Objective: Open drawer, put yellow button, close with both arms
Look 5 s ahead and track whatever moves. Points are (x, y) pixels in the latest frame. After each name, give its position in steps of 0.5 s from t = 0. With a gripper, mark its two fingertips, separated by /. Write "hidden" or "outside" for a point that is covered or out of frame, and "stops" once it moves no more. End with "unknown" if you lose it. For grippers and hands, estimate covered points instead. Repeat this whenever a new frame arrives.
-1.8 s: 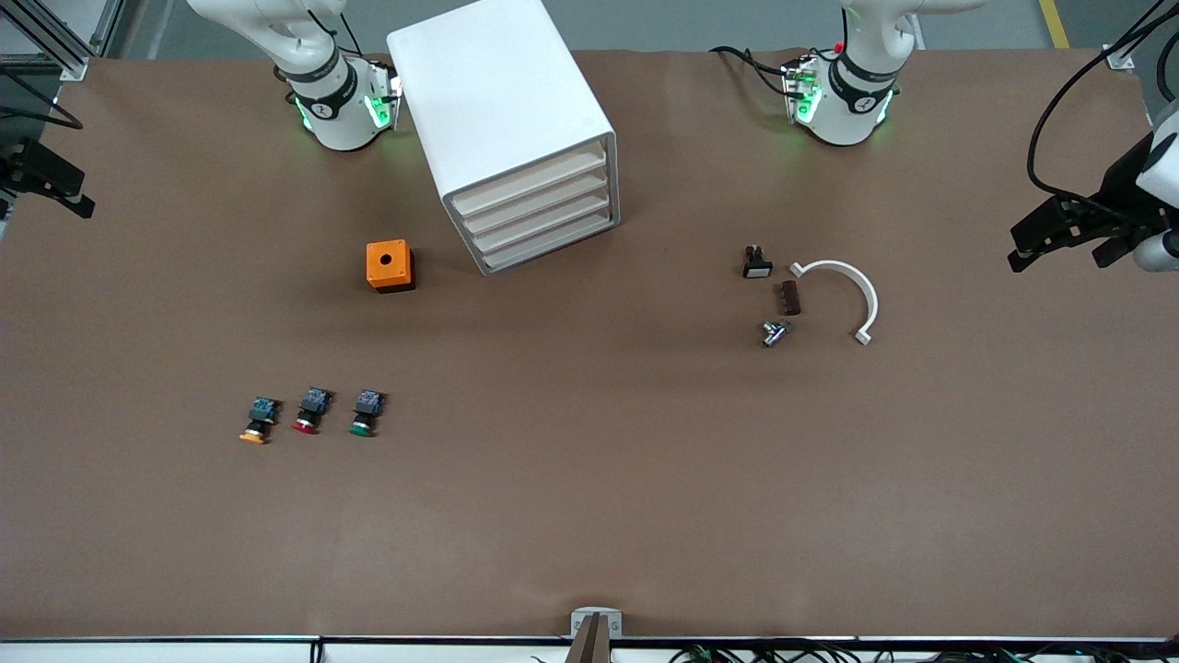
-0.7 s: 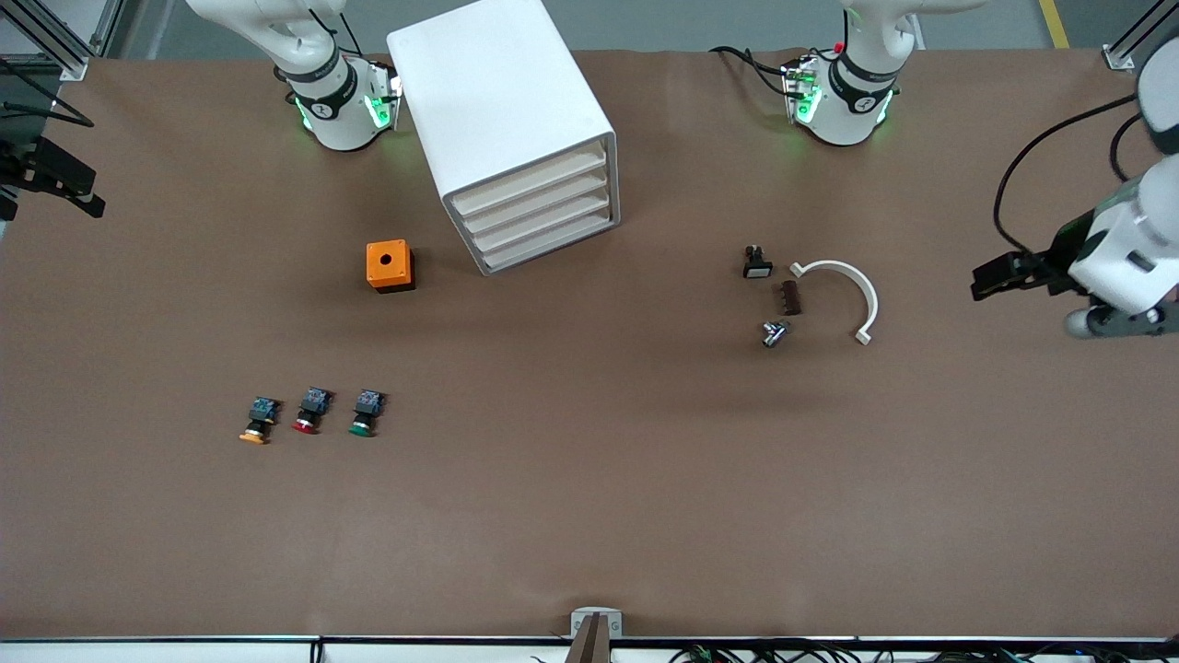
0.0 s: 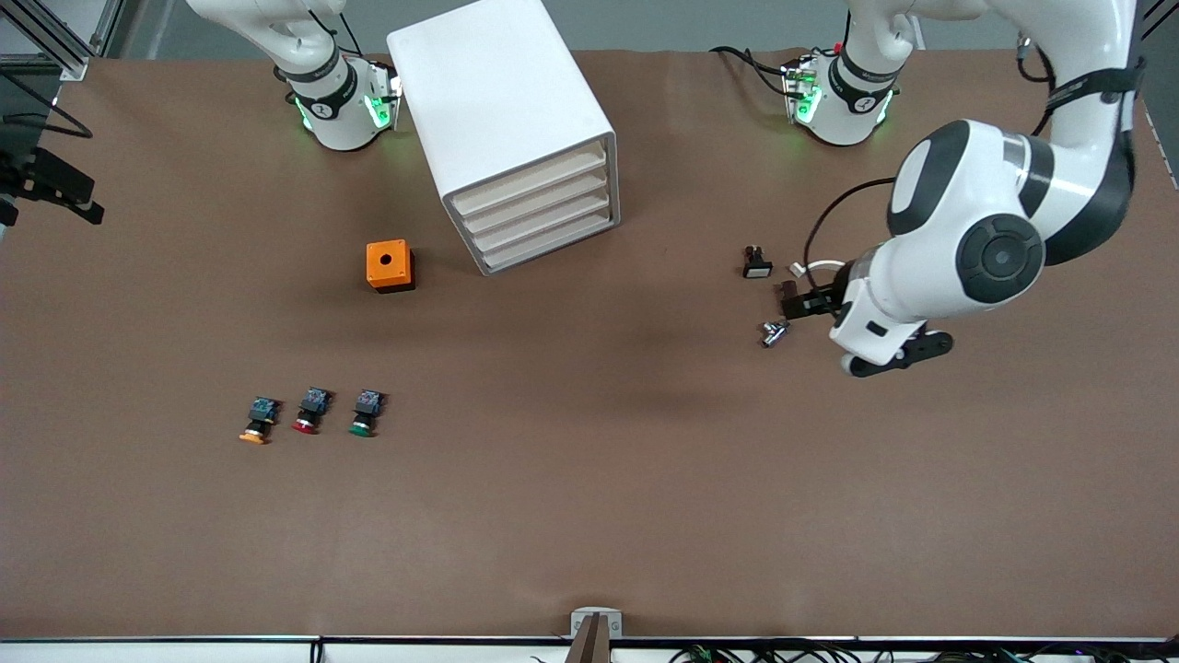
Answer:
white drawer: (509, 129) (509, 129) (509, 129) (509, 129) (509, 129) (509, 129) (509, 129) (509, 129) (509, 129) (517, 147) (536, 188)
robot's left gripper: (795, 308)/(852, 291) (713, 304)/(750, 258) (652, 275)/(666, 222) (620, 249)/(622, 208) (595, 225)/(595, 201) (575, 200)/(573, 178) (559, 175)/(557, 156) (555, 163)/(554, 156) (554, 160)/(554, 157) (564, 181)/(563, 178) (582, 213)/(582, 209)
robot's right gripper: (17, 220)/(97, 219) (53, 287)/(124, 289) (76, 332)/(141, 337) (147, 371)/(201, 378) (202, 390)/(250, 398) (231, 398)/(277, 406) (235, 400)/(281, 407) (238, 402)/(283, 410) (238, 406)/(283, 414) (255, 411)/(274, 414) (256, 409)/(276, 412)

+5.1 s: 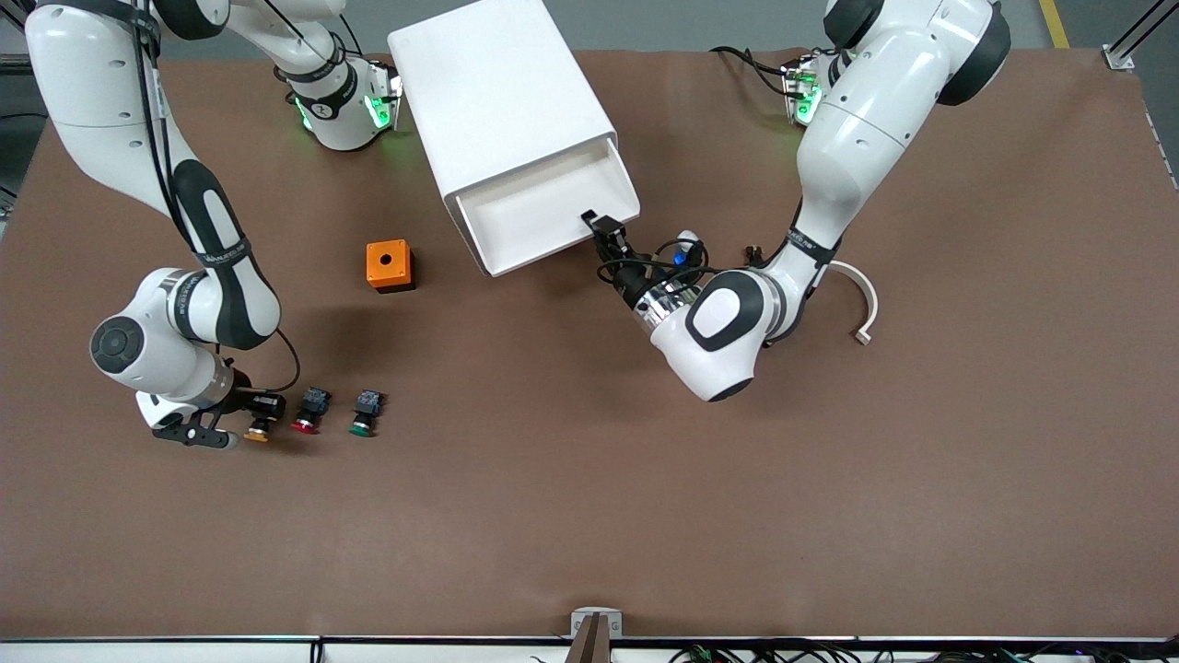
yellow push button: (262, 418) (253, 413) (254, 389) (269, 345) (321, 298) (396, 265) (455, 244) (499, 228) (529, 219) (560, 210) (566, 213)
robot's left gripper: (585, 217)/(584, 212) (597, 234)/(596, 228) (595, 259)/(601, 226) (596, 289)/(620, 241) (603, 319)/(638, 274) (603, 339)/(644, 303) (616, 353)/(663, 324) (627, 356)/(679, 331) (628, 355)/(681, 331) (621, 349)/(675, 326) (621, 348)/(674, 325)
robot's right gripper: (257, 408)/(276, 411) (248, 400)/(268, 403) (252, 373)/(272, 379) (252, 326)/(272, 336) (323, 275)/(342, 291) (415, 243)/(432, 261) (472, 224)/(487, 243) (524, 212)/(537, 230) (550, 205)/(562, 223) (567, 197)/(580, 215) (575, 199)/(587, 217)

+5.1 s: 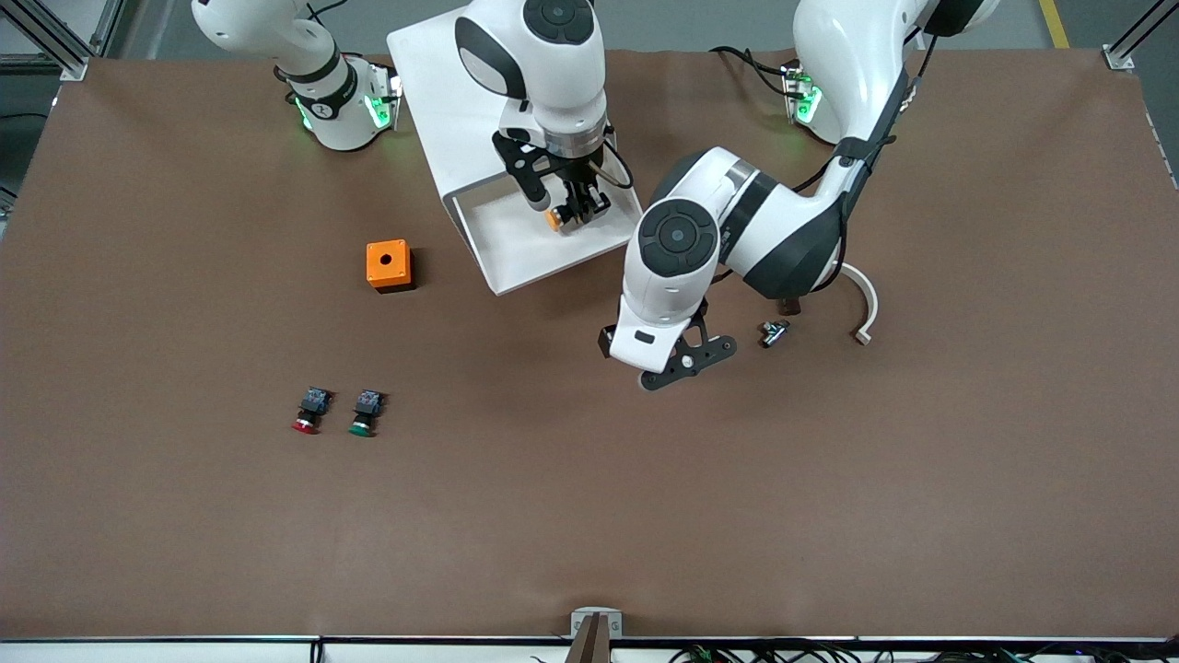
white drawer: (547, 214) (547, 214) (547, 214) (546, 213) (545, 210) (538, 197) (524, 165) (510, 134) stops
robot's left gripper: (621, 349)/(674, 325) (619, 351)/(672, 328) (603, 338)/(656, 317) (572, 309)/(626, 292) (555, 294)/(608, 275) (534, 270)/(584, 251) (518, 245)/(567, 226) (508, 225)/(557, 206) (501, 210)/(547, 189) (500, 210)/(546, 187) (517, 247)/(566, 220)
robot's right gripper: (576, 200)/(588, 217) (576, 193)/(597, 223) (455, 216)/(504, 253) (247, 271)/(312, 289) (59, 274)/(128, 277) (48, 274)/(119, 277) (69, 276)/(140, 285) (73, 271)/(143, 280) (52, 252)/(126, 262) (44, 211)/(119, 220) (32, 200)/(106, 210)

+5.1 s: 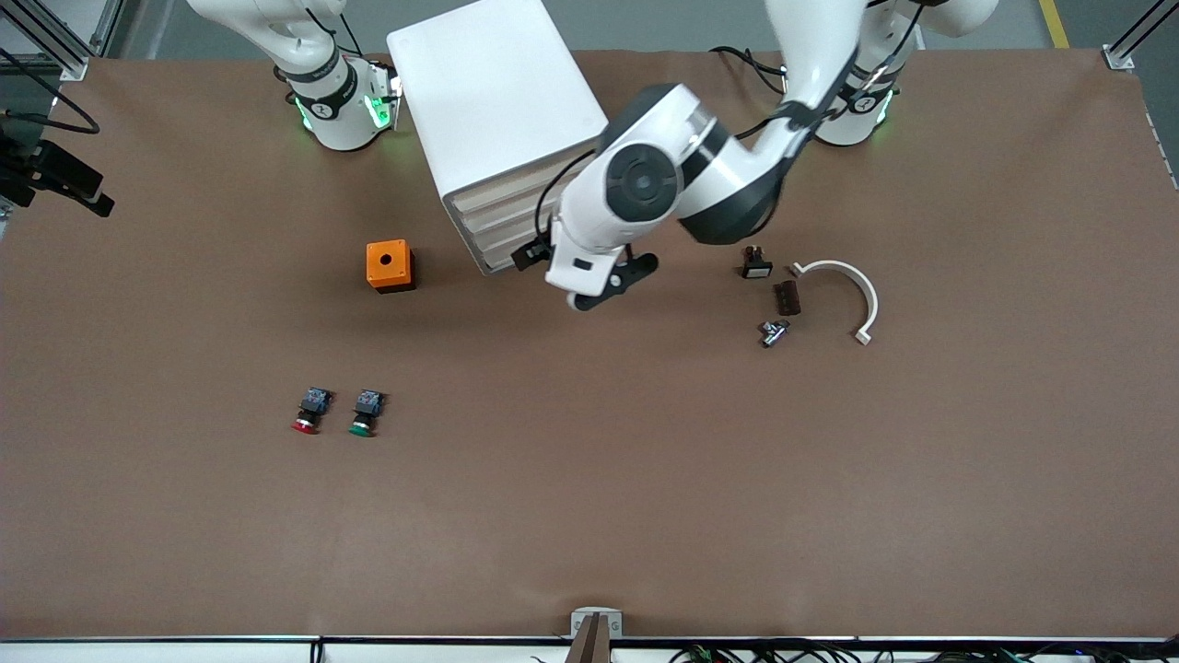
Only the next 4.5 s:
robot's left gripper: (528, 256)/(577, 229) (663, 255)/(726, 237) (854, 308)/(919, 296) (954, 310)/(1019, 298) (951, 299)/(1020, 290) (957, 285)/(1024, 276) (964, 278)/(1032, 269) (981, 276)/(1050, 267) (990, 268)/(1061, 259) (990, 268)/(1061, 258)

